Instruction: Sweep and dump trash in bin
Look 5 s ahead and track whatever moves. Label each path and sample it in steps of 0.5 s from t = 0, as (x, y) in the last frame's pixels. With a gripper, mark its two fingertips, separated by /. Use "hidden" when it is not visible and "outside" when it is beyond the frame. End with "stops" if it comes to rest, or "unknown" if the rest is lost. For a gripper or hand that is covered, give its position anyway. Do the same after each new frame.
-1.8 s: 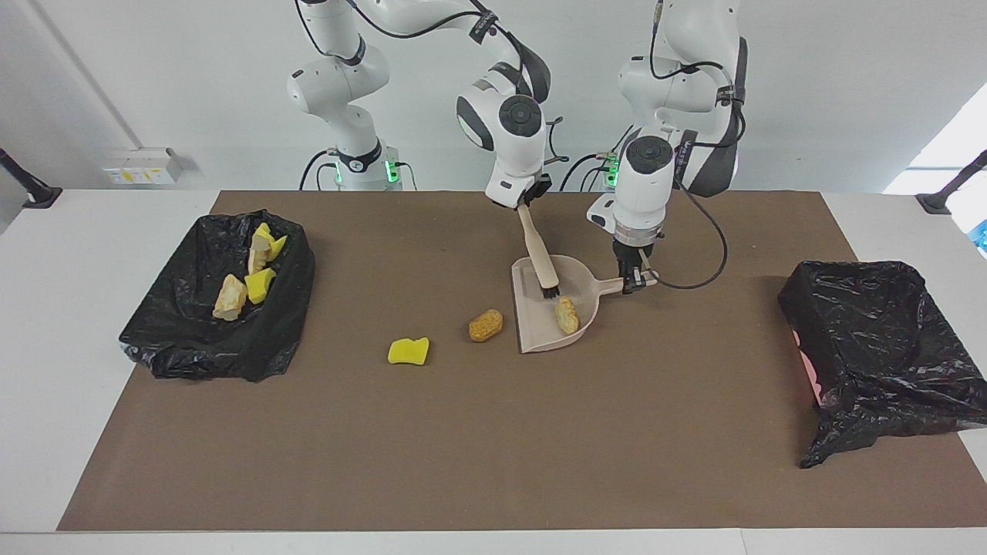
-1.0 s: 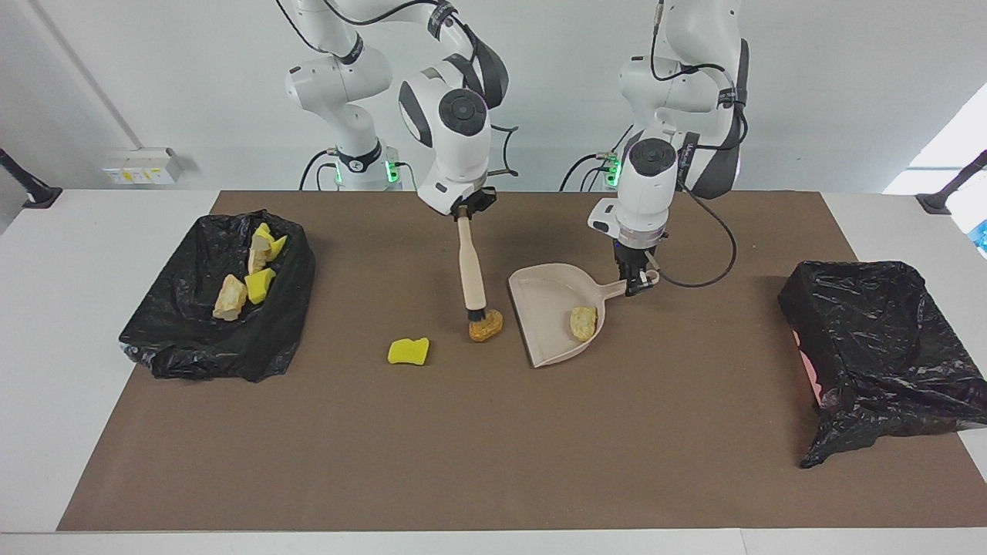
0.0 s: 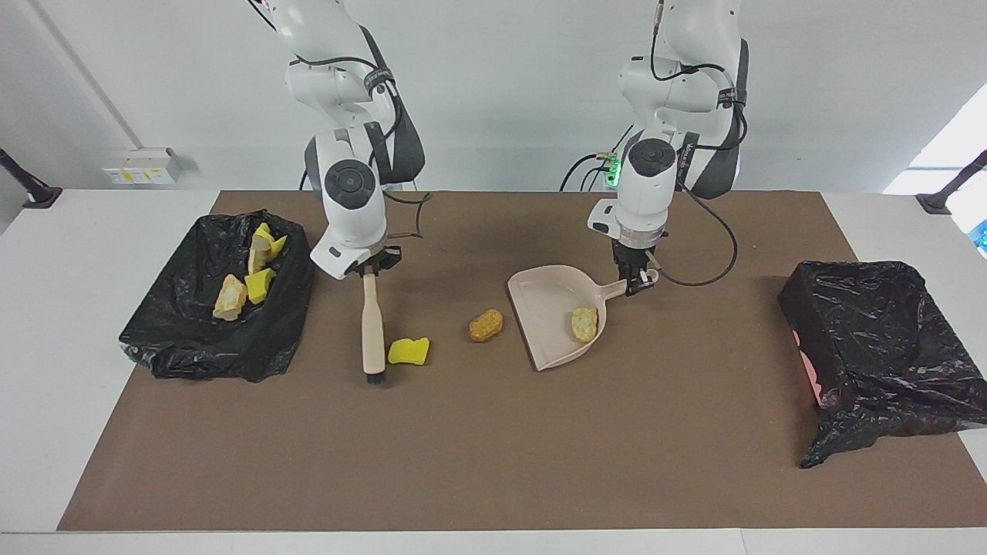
beige hand brush: (372, 325) (449, 312) (500, 287) (511, 275) (495, 264) (503, 241) (530, 224) (542, 227) stops
beige dustpan: (558, 313) (557, 310) (553, 305) (554, 309) (568, 319) (596, 333) (655, 339) (743, 330) (842, 314) (910, 305) (944, 301)
yellow sponge piece: (409, 351) (477, 338) (528, 343) (547, 345) (563, 356) (592, 371) (652, 380) (745, 371) (852, 353) (915, 347) (887, 368)
orange-brown nugget: (486, 325) (504, 316) (532, 308) (552, 311) (570, 322) (599, 336) (657, 342) (745, 333) (844, 316) (906, 310) (867, 329)
pale yellow food chunk: (585, 324) (583, 321) (577, 314) (578, 319) (595, 328) (625, 343) (686, 353) (777, 345) (879, 327) (946, 317) (912, 333)
robot's left gripper: (624, 285)/(630, 295) (621, 279)/(628, 290) (616, 272)/(622, 283) (613, 278)/(619, 288) (625, 285)/(631, 295) (662, 300)/(669, 312) (728, 306)/(736, 320) (823, 297)/(834, 311) (925, 277)/(938, 289) outside outside
robot's right gripper: (361, 274)/(373, 273) (435, 262)/(446, 260) (486, 240)/(497, 237) (490, 229)/(501, 225) (473, 217)/(484, 215) (489, 196)/(500, 195) (519, 176)/(530, 176) (535, 187)/(545, 187) (533, 192)/(543, 192) (535, 199)/(559, 199) (504, 212)/(542, 213)

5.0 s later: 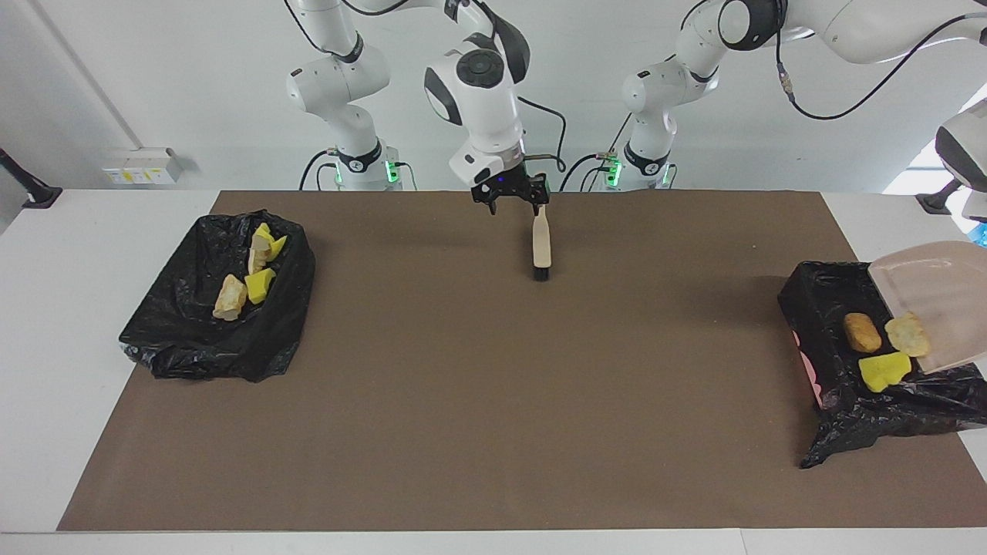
beige dustpan: (947, 301) (981, 290) (923, 308) (850, 341) (766, 375) (670, 386) (587, 376) (560, 368) (552, 363) stops
orange-brown nugget: (862, 331) (841, 322) (841, 322) hidden (841, 322) stops
robot's left gripper: outside outside outside (924, 279)/(941, 290) (800, 299)/(817, 307) (677, 311)/(693, 315) (582, 303)/(597, 306) (549, 297)/(563, 298) (536, 297)/(551, 297) (554, 305)/(596, 300) (637, 314)/(682, 313)
robot's right gripper: (498, 212)/(537, 213) (386, 210)/(430, 220) (293, 190)/(344, 201) (274, 193)/(325, 205) (264, 198)/(315, 211) (266, 195)/(316, 208) (268, 193)/(317, 206) (262, 199)/(313, 211) stops

